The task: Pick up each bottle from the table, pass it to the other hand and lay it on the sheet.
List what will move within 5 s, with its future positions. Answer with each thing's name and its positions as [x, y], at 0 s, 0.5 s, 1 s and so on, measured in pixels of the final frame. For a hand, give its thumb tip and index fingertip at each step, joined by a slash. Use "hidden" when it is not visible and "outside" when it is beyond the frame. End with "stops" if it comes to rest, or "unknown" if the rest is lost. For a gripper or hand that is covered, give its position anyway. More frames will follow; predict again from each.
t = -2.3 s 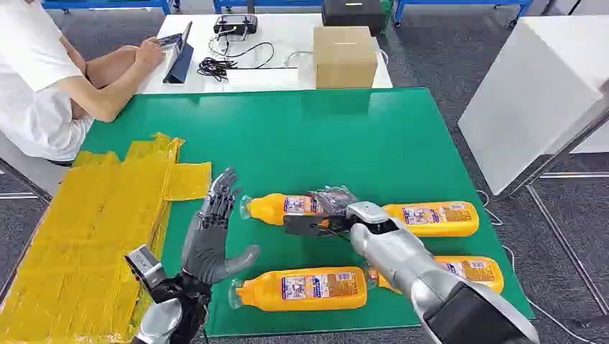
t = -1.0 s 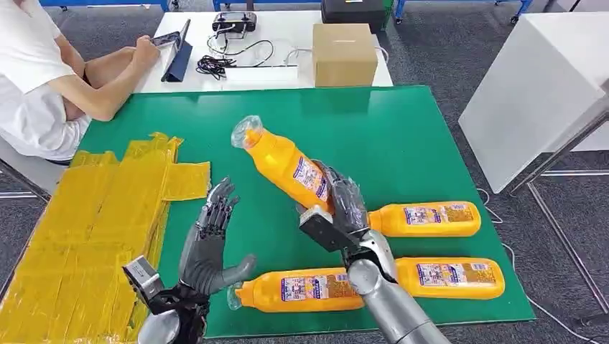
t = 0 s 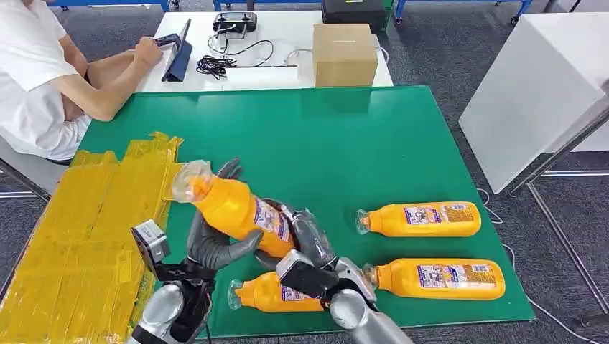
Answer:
orange detergent bottle: [243, 215] [241, 221] [239, 228] [226, 225] [195, 208] [133, 165] [136, 193] [142, 208] [148, 208] stops
left robot hand: [260, 233]/[236, 160] [259, 237]/[240, 174] [259, 242]/[243, 189] [251, 234]/[234, 192] [231, 207]/[205, 177] [171, 190]/[181, 140] [177, 205]/[177, 166] [183, 215]/[179, 179] [193, 213]/[185, 173] [206, 210]/[186, 165] [211, 212]/[190, 157]
right robot hand: [262, 258]/[267, 201] [260, 264]/[264, 207] [258, 269]/[261, 214] [265, 269]/[274, 208] [284, 263]/[313, 184] [328, 251]/[365, 171] [327, 250]/[364, 170] [325, 247]/[361, 168] [323, 243]/[359, 165] [323, 243]/[357, 167] [319, 256]/[343, 182]

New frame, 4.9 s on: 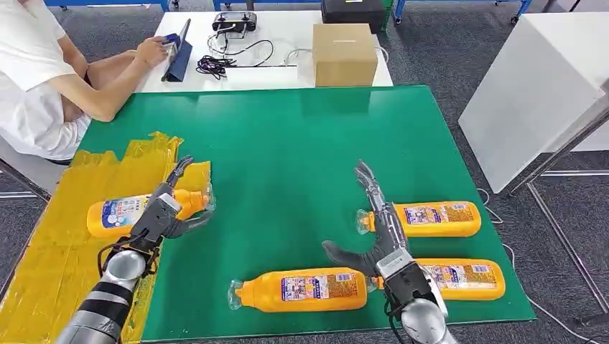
orange detergent bottle: [148, 211] [148, 211] [161, 179] [175, 138] [195, 66] [202, 66] stops
orange detergent bottle: [301, 290] [301, 290] [301, 290] [301, 290] [301, 290] [300, 286] [298, 279] [297, 267] [298, 247] [298, 226] [295, 212]
left robot hand: [210, 214]/[190, 158] [213, 207]/[188, 152] [219, 214]/[194, 158] [224, 221]/[198, 165] [226, 231]/[201, 176] [229, 235]/[205, 179] [235, 231]/[211, 175] [234, 226]/[209, 173] [220, 220]/[196, 172] [207, 214]/[183, 171] [208, 216]/[188, 174]
right robot hand: [324, 244]/[357, 169] [302, 302]/[288, 235] [307, 306]/[291, 257] [316, 309]/[298, 272] [333, 309]/[316, 258] [335, 304]/[318, 253] [333, 299]/[315, 253] [329, 292]/[315, 248] [322, 281]/[321, 234] [316, 269]/[326, 220] [308, 261]/[326, 210]
human hand on the right: [160, 40]/[169, 41] [139, 62]/[149, 67] [143, 105]/[151, 123] [155, 131]/[162, 156] [195, 87]/[213, 94] [157, 61]/[167, 65] [152, 50]/[161, 54] [149, 43]/[157, 47] stops

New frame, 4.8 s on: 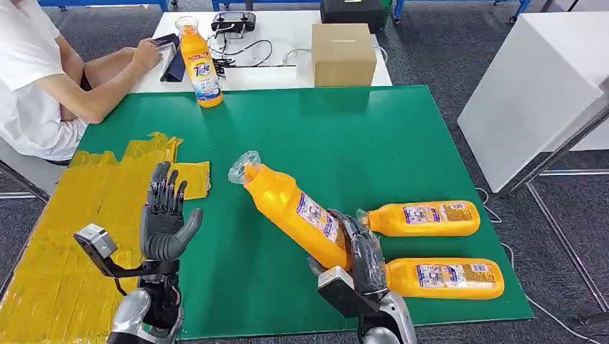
orange detergent bottle: [299, 214] [288, 210] [272, 208] [242, 227] [242, 228] [242, 229] [235, 229] [201, 217] [166, 205] [139, 197] [141, 206]
left robot hand: [199, 211]/[175, 171] [222, 225]/[207, 179] [241, 234]/[223, 183] [242, 231]/[238, 163] [243, 233]/[240, 164] [241, 230]/[249, 188] [236, 232]/[244, 197] [216, 223]/[222, 189] [197, 214]/[201, 182] [182, 208]/[183, 176] [186, 213]/[182, 176]
right robot hand: [312, 262]/[329, 212] [302, 258]/[320, 207] [288, 256]/[306, 203] [265, 270]/[273, 217] [262, 271]/[269, 219] [262, 272]/[270, 221] [271, 271]/[283, 218] [293, 257]/[320, 199] [316, 243]/[357, 180] [333, 232]/[385, 164] [326, 231]/[375, 164]

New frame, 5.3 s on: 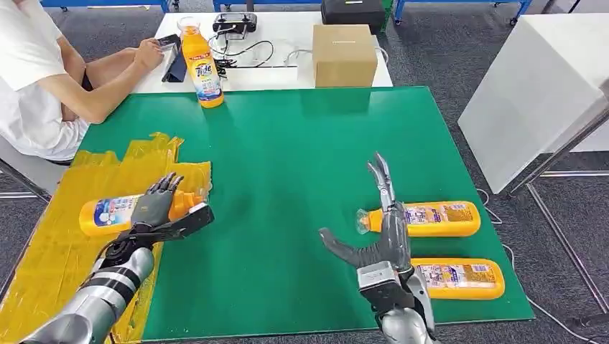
orange detergent bottle: [143, 211] [143, 213] [143, 213] [143, 213] [143, 213] [148, 203] [158, 162] [160, 81] [165, 80] stops
orange detergent bottle: [421, 220] [421, 220] [421, 220] [421, 220] [421, 220] [420, 220] [419, 219] [420, 216] [422, 209] [414, 198] [398, 185]
left robot hand: [188, 217]/[182, 177] [198, 212]/[186, 173] [206, 208]/[182, 154] [207, 216]/[177, 146] [207, 228]/[175, 153] [213, 237]/[182, 158] [225, 240]/[198, 159] [229, 237]/[203, 158] [235, 232]/[210, 155] [239, 232]/[214, 156] [240, 237]/[215, 160]
right robot hand: [322, 231]/[369, 163] [321, 231]/[368, 165] [329, 237]/[370, 172] [358, 242]/[389, 181] [396, 245]/[417, 187] [419, 245]/[435, 190] [420, 241]/[434, 187] [424, 238]/[430, 186] [428, 229]/[431, 192] [422, 223]/[425, 186] [407, 218]/[415, 173]
human hand on the right: [151, 42]/[160, 44] [151, 41]/[159, 43] [150, 41]/[159, 43] [144, 59]/[153, 63] [132, 89]/[144, 96] [130, 124]/[138, 142] [143, 147]/[144, 176] [155, 94]/[174, 103] [143, 88]/[156, 95] [139, 73]/[148, 77] [139, 51]/[147, 53]

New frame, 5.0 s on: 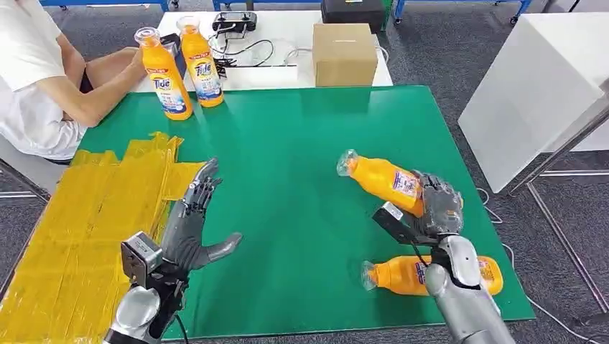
orange detergent bottle: [398, 185] [421, 165] [346, 179] [301, 186] [257, 195] [225, 207] [208, 201] [192, 195] [179, 185] [172, 171] [170, 180]
left robot hand: [240, 237]/[215, 160] [242, 241]/[220, 164] [255, 240]/[237, 162] [262, 237]/[237, 171] [265, 235]/[239, 173] [254, 235]/[244, 153] [237, 220]/[225, 160] [220, 205]/[207, 167] [201, 195]/[190, 164] [181, 192]/[173, 146] [184, 195]/[177, 154]
right robot hand: [407, 218]/[415, 173] [391, 193]/[442, 177] [324, 210]/[373, 187] [293, 223]/[326, 189] [265, 236]/[282, 192] [253, 247]/[252, 194] [252, 258]/[257, 196] [251, 268]/[262, 198] [265, 269]/[286, 194] [303, 256]/[337, 181] [299, 255]/[330, 180]

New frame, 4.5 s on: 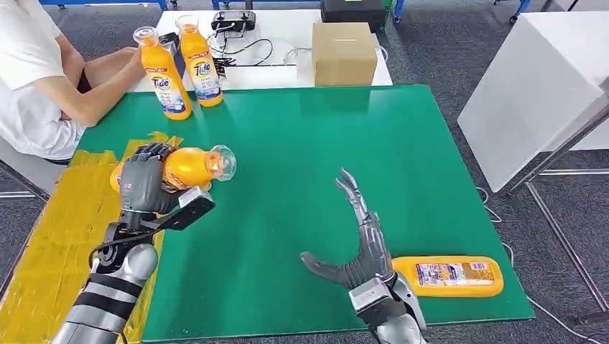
orange detergent bottle: [172, 171] [170, 180] [168, 189] [167, 196] [167, 196] [167, 197] [167, 197] [167, 198] [167, 199] [167, 190] [154, 158]
orange detergent bottle: [436, 276] [436, 276] [436, 276] [436, 276] [436, 276] [436, 276] [435, 275] [435, 273] [430, 265] [429, 260] [418, 237]
left robot hand: [181, 192]/[173, 146] [184, 195]/[177, 154] [188, 199]/[181, 161] [194, 205]/[188, 168] [211, 221]/[203, 171] [229, 238]/[218, 174] [242, 251]/[228, 181] [252, 261]/[235, 191] [256, 264]/[237, 190] [229, 266]/[215, 180] [233, 270]/[223, 184]
right robot hand: [303, 256]/[337, 181] [299, 255]/[330, 180] [294, 254]/[324, 179] [297, 254]/[323, 181] [325, 263]/[342, 196] [354, 271]/[361, 211] [393, 282]/[396, 223] [440, 293]/[442, 233] [444, 293]/[442, 240] [443, 287]/[438, 240] [423, 264]/[431, 225]
human hand on the right: [138, 51]/[147, 53] [138, 51]/[147, 53] [139, 51]/[147, 53] [139, 51]/[147, 53] [139, 51]/[147, 53] [139, 51]/[147, 53] [134, 63]/[144, 65] [126, 82]/[137, 84] [122, 149]/[124, 163] [140, 165]/[130, 193] [140, 152]/[140, 177]

